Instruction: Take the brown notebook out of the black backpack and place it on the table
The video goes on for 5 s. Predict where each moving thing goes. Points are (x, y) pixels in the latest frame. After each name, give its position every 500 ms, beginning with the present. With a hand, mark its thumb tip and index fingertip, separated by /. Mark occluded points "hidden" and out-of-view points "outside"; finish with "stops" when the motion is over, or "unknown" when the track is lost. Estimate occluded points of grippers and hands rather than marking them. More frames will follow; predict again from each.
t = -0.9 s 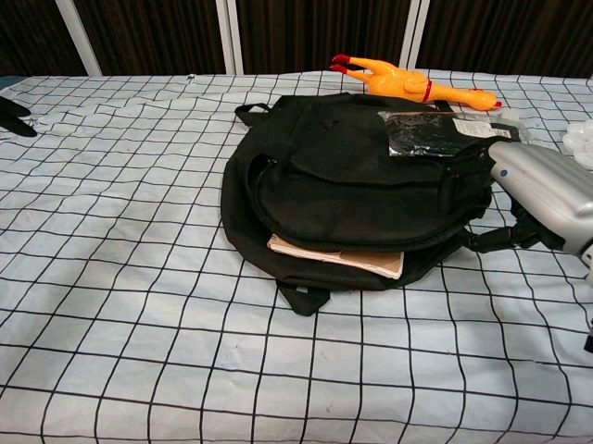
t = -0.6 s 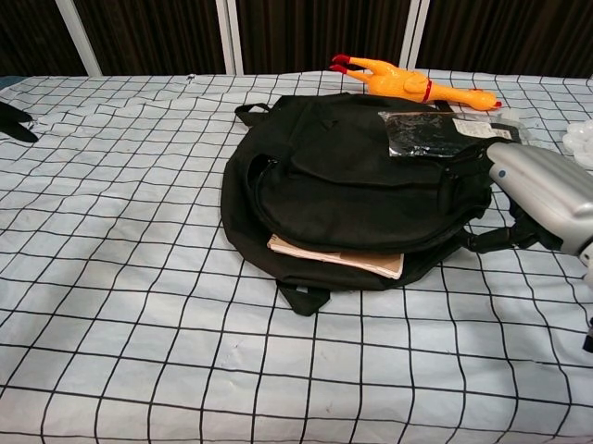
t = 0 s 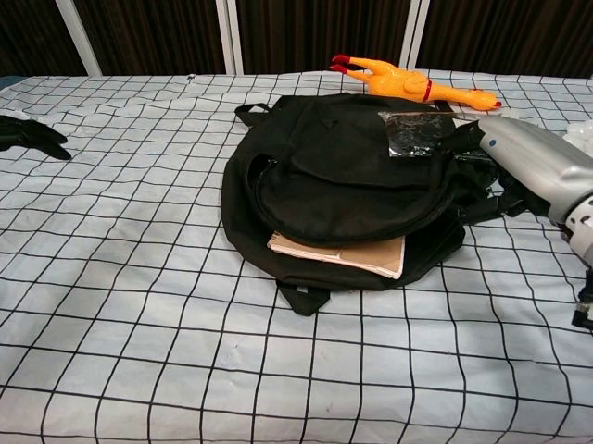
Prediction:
brown spiral notebook: (345, 222) (345, 222) (345, 222) (345, 222) (345, 222) (348, 220) (350, 219) (353, 218) (360, 216) (363, 209) (352, 202)
black backpack: (354, 191) (355, 190) (359, 176) (360, 172) (362, 166) stops
left robot hand: (0, 252)/(70, 157) (79, 284)/(155, 187) (193, 259)/(246, 179) (239, 241)/(288, 174) (260, 251)/(305, 190) (262, 239)/(321, 182) (268, 246)/(319, 200) (277, 248)/(326, 208) (290, 241)/(326, 216) (297, 228)/(317, 215) (286, 212)/(301, 200)
right robot hand: (445, 216)/(434, 188) (447, 142)/(434, 104) (437, 88)/(439, 54) (439, 77)/(445, 43) (450, 68)/(455, 32) (452, 68)/(458, 33) (454, 72)/(461, 36) stops

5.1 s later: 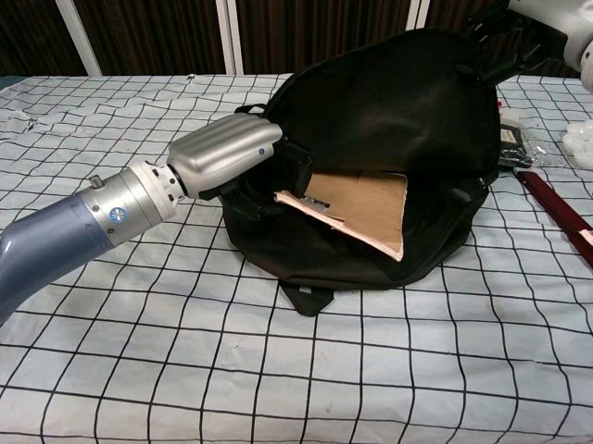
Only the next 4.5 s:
brown spiral notebook: (348, 201) (294, 151) (203, 77) (148, 38) (145, 36) (167, 52) (164, 83) (146, 137) (142, 182) (146, 192)
black backpack: (364, 166) (367, 161) (368, 163) (365, 172) (356, 192) stops
left robot hand: (283, 209)/(297, 197) (237, 123)/(245, 105) (170, 35)/(176, 9) outside outside (117, 10)/(128, 5) (110, 55)/(117, 29) (62, 112)/(84, 53) outside outside
right robot hand: (458, 70)/(464, 35) (470, 64)/(479, 28) (473, 71)/(481, 33) (474, 102)/(472, 59) (510, 185)/(477, 121) (591, 166)/(578, 98) outside outside outside outside

